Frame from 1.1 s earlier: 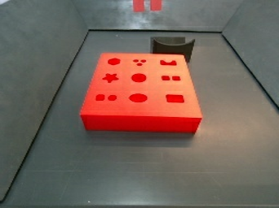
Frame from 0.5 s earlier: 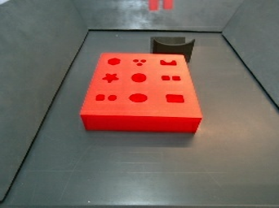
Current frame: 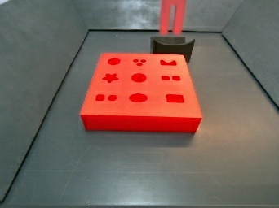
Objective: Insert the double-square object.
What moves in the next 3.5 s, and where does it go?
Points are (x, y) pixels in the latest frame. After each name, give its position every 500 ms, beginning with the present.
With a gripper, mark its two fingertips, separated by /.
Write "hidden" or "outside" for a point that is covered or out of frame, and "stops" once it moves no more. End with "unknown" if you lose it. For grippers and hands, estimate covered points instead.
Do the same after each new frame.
red double-square peg: (173, 10) (174, 26) (176, 42) (176, 53) (176, 57) (173, 58) (170, 64) (167, 72)
gripper: outside (194, 12)/(173, 12) (188, 38)/(169, 37) (186, 48)/(168, 48) (185, 51)/(168, 51) (180, 51)/(163, 52) (180, 53)/(162, 53) (175, 68)/(159, 69)

